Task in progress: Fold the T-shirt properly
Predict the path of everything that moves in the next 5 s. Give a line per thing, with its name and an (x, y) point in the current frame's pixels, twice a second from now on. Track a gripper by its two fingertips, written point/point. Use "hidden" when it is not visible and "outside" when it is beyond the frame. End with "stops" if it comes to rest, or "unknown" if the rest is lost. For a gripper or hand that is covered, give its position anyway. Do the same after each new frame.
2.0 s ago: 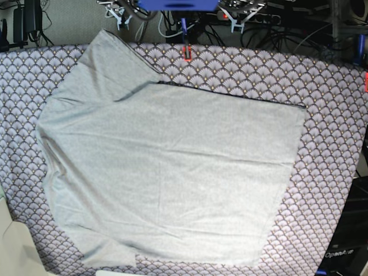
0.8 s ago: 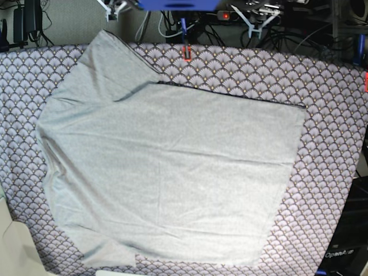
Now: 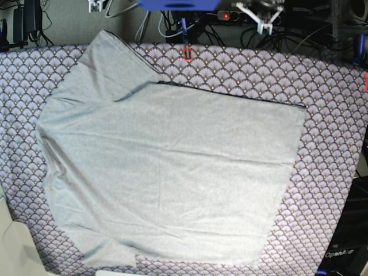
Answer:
robot's left gripper: (248, 21)/(248, 21) outside outside outside (310, 72)/(309, 72) (318, 110)/(318, 110) (316, 116)/(312, 116) (311, 110)/(298, 110) (309, 116)/(297, 118) (298, 120)/(287, 122) (294, 118)/(293, 118)
robot's right gripper: (105, 5)/(104, 5) outside outside (57, 6)/(56, 6) (59, 67)/(58, 67) (50, 106)/(49, 106) (62, 104)/(61, 104) (69, 103)/(59, 105) (66, 103)/(56, 104) (66, 102)/(56, 104) (66, 107)/(54, 110)

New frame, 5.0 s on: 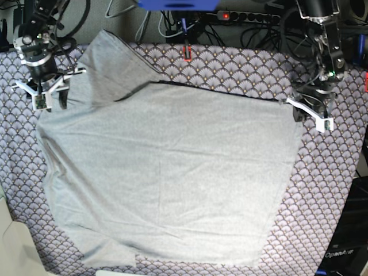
grey T-shirt: (162, 162) (162, 162) (162, 162) (161, 164) (159, 175) (158, 187) (159, 196) (160, 200) (161, 204) stops
robot's left gripper: (294, 118)/(293, 118) (294, 116)/(292, 116) (294, 116)/(293, 116) (293, 115)/(291, 115) (294, 133)/(293, 133) (298, 168)/(297, 168) (293, 182)/(292, 182) (287, 193)/(286, 194) (289, 206)/(288, 206) (287, 204)/(286, 204) (285, 219)/(284, 220)
robot's right gripper: (66, 107)/(54, 110) (63, 97)/(48, 97) (68, 98)/(54, 98) (60, 104)/(59, 104) (42, 135)/(41, 135) (47, 160)/(46, 160) (49, 187)/(47, 187) (57, 199)/(56, 200) (61, 209)/(60, 209) (57, 219)/(56, 220) (76, 217)/(75, 217)

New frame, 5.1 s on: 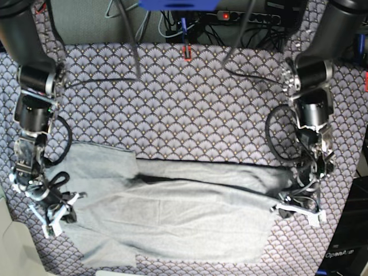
robot's left gripper: (283, 217)/(282, 218) (284, 213)/(275, 217) (287, 202)/(269, 208) (291, 194)/(271, 199) (294, 191)/(274, 195) (293, 189)/(274, 193) (293, 183)/(273, 186) (312, 174)/(291, 178) (313, 160)/(292, 162) (315, 157)/(293, 159) (311, 167)/(288, 168)
robot's right gripper: (76, 219)/(75, 219) (72, 216)/(71, 216) (84, 174)/(71, 179) (75, 156)/(62, 158) (83, 147)/(72, 148) (71, 179)/(70, 179) (91, 221)/(90, 221) (87, 246)/(86, 246) (90, 254)/(89, 254) (91, 247)/(84, 247) (91, 197)/(82, 199)

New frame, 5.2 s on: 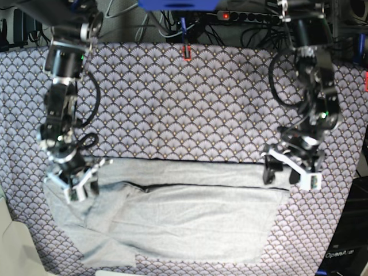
robot's left gripper: (289, 183)/(266, 183) (282, 186)/(280, 187) (295, 189)/(281, 195) (286, 195)/(273, 202) (279, 195)/(264, 201) (283, 185)/(269, 192) (277, 191)/(264, 199) (285, 193)/(268, 198) (284, 158)/(267, 162) (291, 159)/(273, 166) (294, 159)/(277, 168)
robot's right gripper: (99, 192)/(89, 194) (93, 175)/(84, 178) (95, 174)/(86, 176) (96, 163)/(87, 165) (92, 162)/(82, 165) (93, 162)/(84, 165) (95, 158)/(86, 161) (79, 161)/(70, 162) (62, 165)/(51, 164) (62, 164)/(47, 160) (71, 170)/(57, 167)

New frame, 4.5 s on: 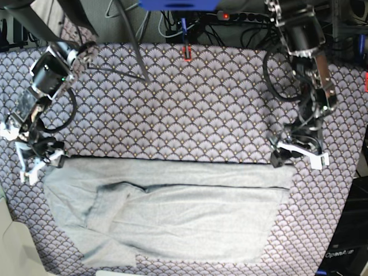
grey T-shirt: (163, 209) (163, 209) (163, 209) (163, 209) (163, 209) (163, 209) (164, 206) (164, 197) (161, 181) (161, 163) (162, 145)
robot's left gripper: (291, 159)/(273, 166) (294, 159)/(277, 168) (291, 159)/(274, 168) (286, 165)/(271, 175) (288, 168)/(277, 181) (283, 170)/(283, 171) (290, 168)/(290, 168) (294, 163)/(294, 164) (296, 148)/(296, 148) (299, 116)/(299, 116) (305, 97)/(304, 97)
robot's right gripper: (62, 164)/(47, 160) (71, 170)/(57, 167) (67, 172)/(65, 172) (70, 172)/(68, 171) (69, 170)/(67, 169) (68, 168)/(67, 167) (69, 165)/(67, 164) (64, 152)/(63, 152) (56, 128)/(55, 128) (60, 106)/(59, 106) (55, 89)/(53, 88)

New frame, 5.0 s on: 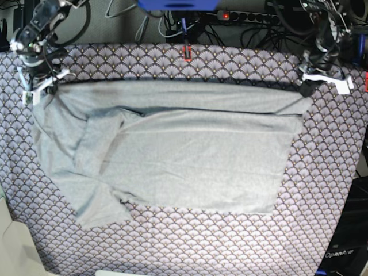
grey T-shirt: (162, 145) (162, 136) (162, 132) (162, 131) stops
robot's left gripper: (305, 97)/(304, 97) (301, 79)/(301, 79) (303, 72)/(303, 72) (307, 73)/(301, 75) (310, 72)/(301, 75) (324, 83)/(309, 84) (299, 99)/(284, 102) (307, 101)/(292, 106) (301, 98)/(287, 104) (301, 97)/(288, 102) (311, 105)/(296, 109)
robot's right gripper: (55, 89)/(53, 88) (58, 74)/(56, 74) (57, 70)/(56, 70) (58, 70)/(53, 69) (53, 65)/(47, 63) (52, 65)/(46, 63) (52, 65)/(46, 63) (52, 65)/(46, 63) (53, 66)/(46, 65) stops

